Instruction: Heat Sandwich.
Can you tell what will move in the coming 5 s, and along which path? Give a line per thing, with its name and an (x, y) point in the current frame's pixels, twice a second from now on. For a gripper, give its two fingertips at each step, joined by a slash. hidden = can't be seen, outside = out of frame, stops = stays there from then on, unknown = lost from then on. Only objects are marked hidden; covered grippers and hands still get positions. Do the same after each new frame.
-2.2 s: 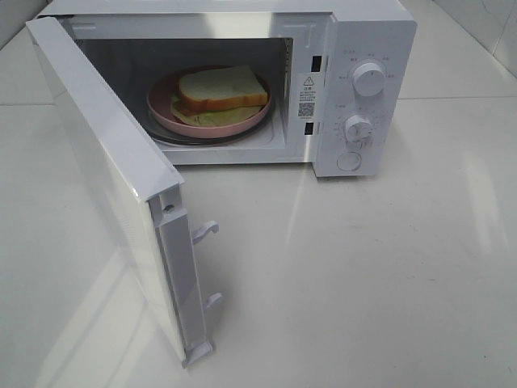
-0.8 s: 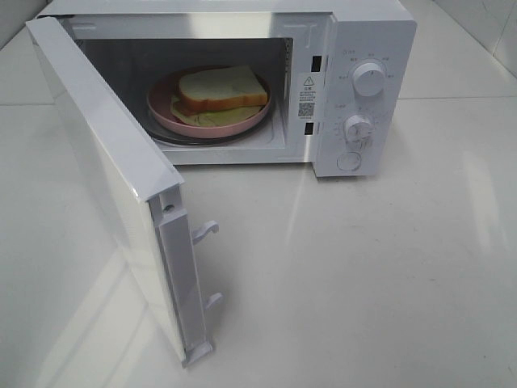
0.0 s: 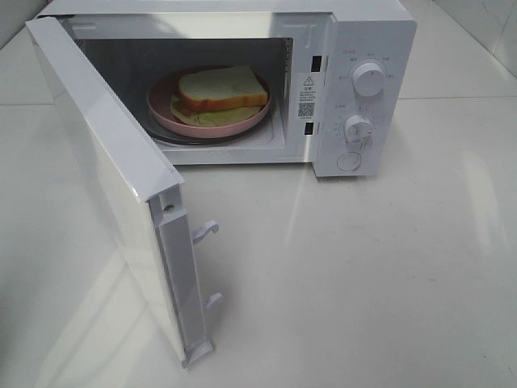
white microwave door: (121, 178) (121, 178) (121, 178) (121, 178) (139, 166) (174, 135) (189, 111) (188, 102) (188, 100) stops
left gripper: outside outside outside outside (80, 118)/(85, 127) (140, 105)/(144, 115) (197, 87)/(201, 95) (245, 67)/(249, 73) (270, 69)/(275, 74) (282, 71)/(286, 75) (274, 68)/(279, 72)

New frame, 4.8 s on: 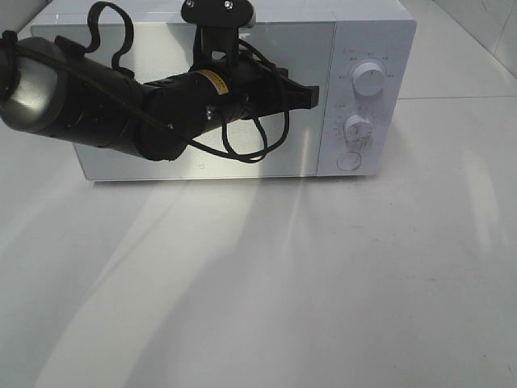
left gripper: (283, 71)/(288, 76) (260, 63)/(265, 67) (225, 105)/(231, 111) (196, 150)/(207, 156) (94, 147)/(108, 151) outside outside outside outside outside outside

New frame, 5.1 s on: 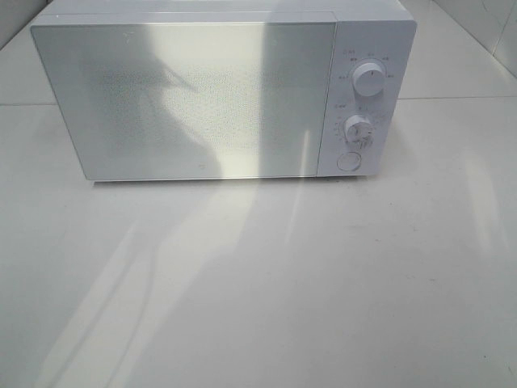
right gripper: outside outside outside outside outside outside (476, 60)/(491, 57) (423, 101)/(441, 100) (380, 134)/(395, 139) (366, 143)/(380, 151) (359, 146)/(373, 155)

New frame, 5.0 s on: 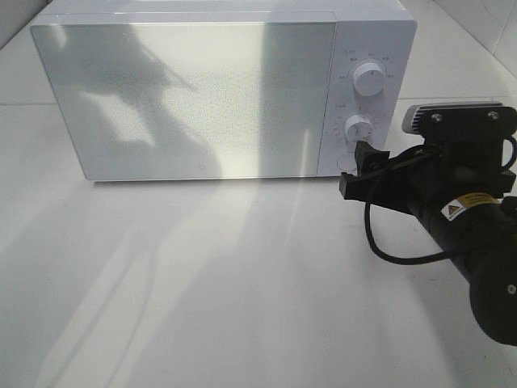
right gripper: (359, 146)/(373, 155) (340, 135)/(366, 140) (329, 130)/(379, 130) (335, 127)/(383, 128) (337, 126)/(380, 127) (343, 128)/(372, 129) (344, 124)/(372, 132) (348, 118)/(368, 137) (355, 114)/(359, 142) (359, 114)/(354, 143) (361, 114)/(351, 142)

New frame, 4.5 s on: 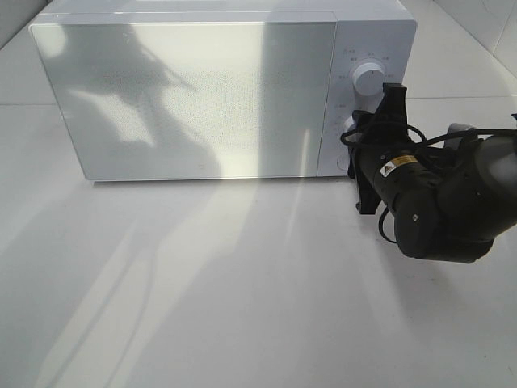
right gripper: (359, 114)/(354, 143) (361, 114)/(351, 142) (361, 113)/(350, 145) (360, 112)/(346, 157) (362, 117)/(348, 172) (364, 133)/(362, 191) (353, 166)/(356, 212) (361, 179)/(355, 196) (381, 159)/(389, 158) outside outside

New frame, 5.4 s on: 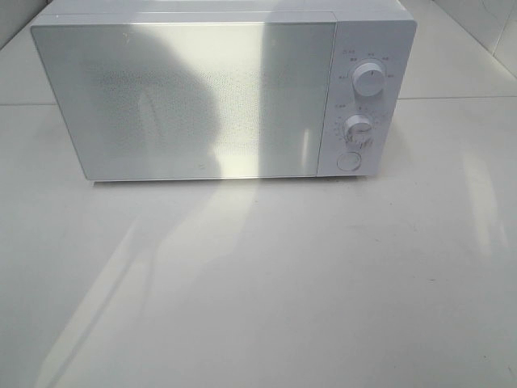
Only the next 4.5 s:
right gripper: outside outside outside outside outside outside (494, 57)/(509, 50) (455, 97)/(477, 94) (404, 126)/(424, 127) (371, 143)/(385, 150)

